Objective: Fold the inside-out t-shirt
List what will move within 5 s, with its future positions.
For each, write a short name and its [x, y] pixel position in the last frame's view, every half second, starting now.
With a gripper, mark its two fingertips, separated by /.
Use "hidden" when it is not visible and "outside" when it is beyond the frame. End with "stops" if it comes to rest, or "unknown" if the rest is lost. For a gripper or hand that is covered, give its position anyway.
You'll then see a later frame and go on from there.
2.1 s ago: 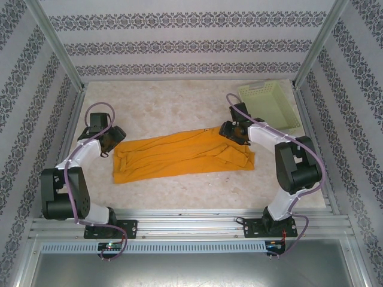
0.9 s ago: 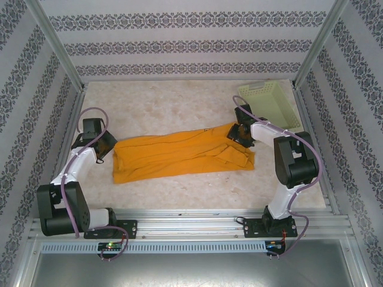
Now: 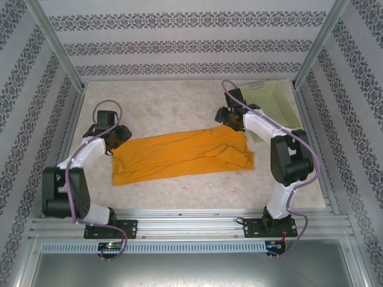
orange t-shirt: [185, 154] [180, 153] [178, 153] [177, 152] [177, 152] [177, 152] [179, 151] [180, 151] [179, 150] [178, 150] [183, 152]
robot's left gripper: [119, 140]/[127, 134] [117, 147]/[123, 140] [113, 148]/[119, 141] [110, 149]/[114, 143] [110, 148]/[116, 140] [119, 153]/[126, 146] [109, 169]/[115, 162] [117, 159]/[124, 154] [118, 161]/[124, 154] [118, 161]/[123, 154] [126, 165]/[132, 159]
robot's right gripper: [221, 118]/[231, 123] [227, 123]/[236, 128] [231, 123]/[236, 126] [235, 124]/[235, 124] [232, 116]/[240, 120] [220, 135]/[232, 139] [225, 139]/[235, 145] [227, 137]/[245, 145] [225, 141]/[242, 146] [223, 141]/[229, 143] [232, 136]/[232, 136]

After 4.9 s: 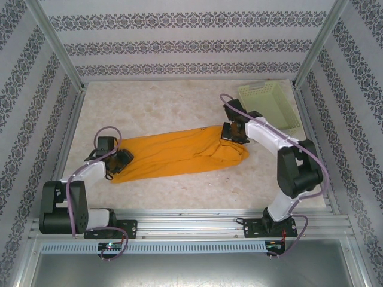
orange t-shirt: [181, 152] [197, 152] [193, 157] [184, 159] [178, 160] [177, 160] [176, 160] [176, 160] [175, 161] [181, 156] [182, 155]
robot's left gripper: [124, 164]/[130, 158] [124, 162]/[131, 156] [143, 167]/[148, 165] [146, 169]/[149, 167] [146, 169]/[149, 167] [146, 169]/[149, 167] [131, 166]/[138, 161] [165, 153]/[180, 151] [154, 170]/[159, 169] [163, 145]/[168, 143] [160, 142]/[174, 140]
robot's right gripper: [230, 137]/[230, 137] [241, 119]/[241, 119] [217, 124]/[217, 124] [193, 134]/[193, 134] [172, 141]/[173, 141] [161, 146]/[165, 145] [165, 140]/[176, 139] [199, 136]/[209, 137] [197, 142]/[204, 143] [205, 169]/[210, 170] [205, 144]/[215, 147]

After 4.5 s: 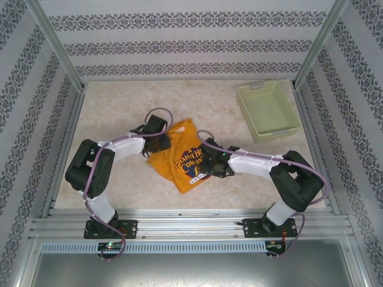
robot's left gripper: [162, 146]/[167, 144] [160, 142]/[174, 139] [164, 138]/[169, 137] [149, 144]/[158, 141] [156, 147]/[161, 145] [172, 136]/[172, 136] [156, 144]/[159, 142] [149, 146]/[160, 139] [159, 153]/[166, 149] [173, 143]/[173, 143] [161, 156]/[165, 153]
robot's right gripper: [205, 169]/[210, 170] [205, 145]/[214, 148] [198, 132]/[209, 134] [192, 128]/[202, 130] [189, 131]/[199, 132] [190, 132]/[200, 134] [191, 135]/[202, 136] stops

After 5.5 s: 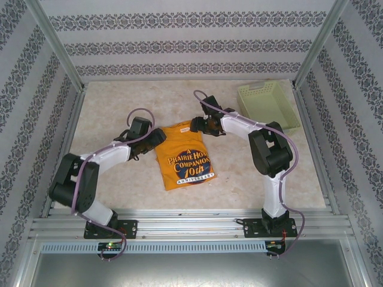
orange t-shirt: [183, 155] [181, 156] [181, 139] [180, 118] [180, 97] [181, 130] [182, 163] [182, 163] [182, 164] [182, 163] [183, 161]
robot's left gripper: [151, 144]/[162, 137] [153, 146]/[161, 140] [163, 139]/[164, 138] [163, 128]/[164, 128] [163, 87]/[163, 87] [175, 154]/[175, 154] [166, 162]/[167, 162] [155, 165]/[162, 162] [155, 162]/[163, 159] [157, 158]/[157, 158] [147, 165]/[157, 160]
robot's right gripper: [194, 129]/[207, 131] [184, 126]/[195, 128] [184, 132]/[186, 132] [198, 123]/[199, 123] [198, 81]/[199, 82] [206, 141]/[206, 141] [202, 150]/[202, 151] [196, 146]/[205, 147] [200, 154]/[212, 155] [205, 154]/[206, 154] [203, 152]/[215, 152]

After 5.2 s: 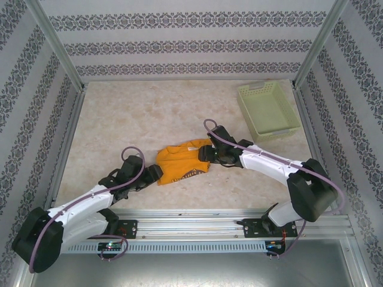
robot's left gripper: [151, 177]/[161, 172] [167, 169]/[167, 169] [161, 167]/[161, 167] [161, 168]/[161, 168] [160, 169]/[160, 169] [159, 167]/[159, 167] [160, 169]/[160, 169] [162, 168]/[162, 168] [162, 168]/[162, 168] [162, 168]/[162, 168] [152, 159]/[161, 156]
robot's right gripper: [202, 155]/[213, 157] [203, 163]/[206, 164] [209, 159]/[214, 161] [203, 168]/[208, 168] [201, 166]/[205, 167] [210, 164]/[210, 164] [211, 162]/[211, 162] [213, 158]/[217, 157] [212, 167]/[218, 167] [207, 163]/[214, 164] [208, 160]/[224, 159]

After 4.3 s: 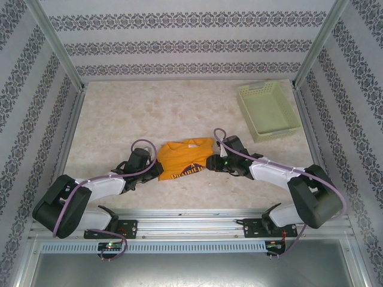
orange t-shirt: [184, 158] [185, 158] [185, 158] [186, 158] [191, 138] [193, 123] [195, 117] [196, 112] [196, 112] [170, 109] [144, 105]
robot's left gripper: [162, 168]/[162, 168] [160, 167]/[163, 166] [135, 154]/[150, 149] [124, 159]/[142, 153] [123, 161]/[142, 155] [121, 161]/[140, 155] [127, 159]/[146, 153] [176, 126]/[193, 122] [196, 113]/[211, 110] [154, 109]/[167, 109] [119, 109]/[133, 109]
robot's right gripper: [207, 164]/[213, 164] [208, 163]/[220, 164] [199, 166]/[217, 161] [186, 169]/[205, 164] [190, 154]/[209, 152] [193, 111]/[211, 111] [193, 106]/[211, 106] [213, 93]/[235, 96] [246, 124]/[266, 132] [247, 145]/[266, 153] [250, 151]/[269, 160]

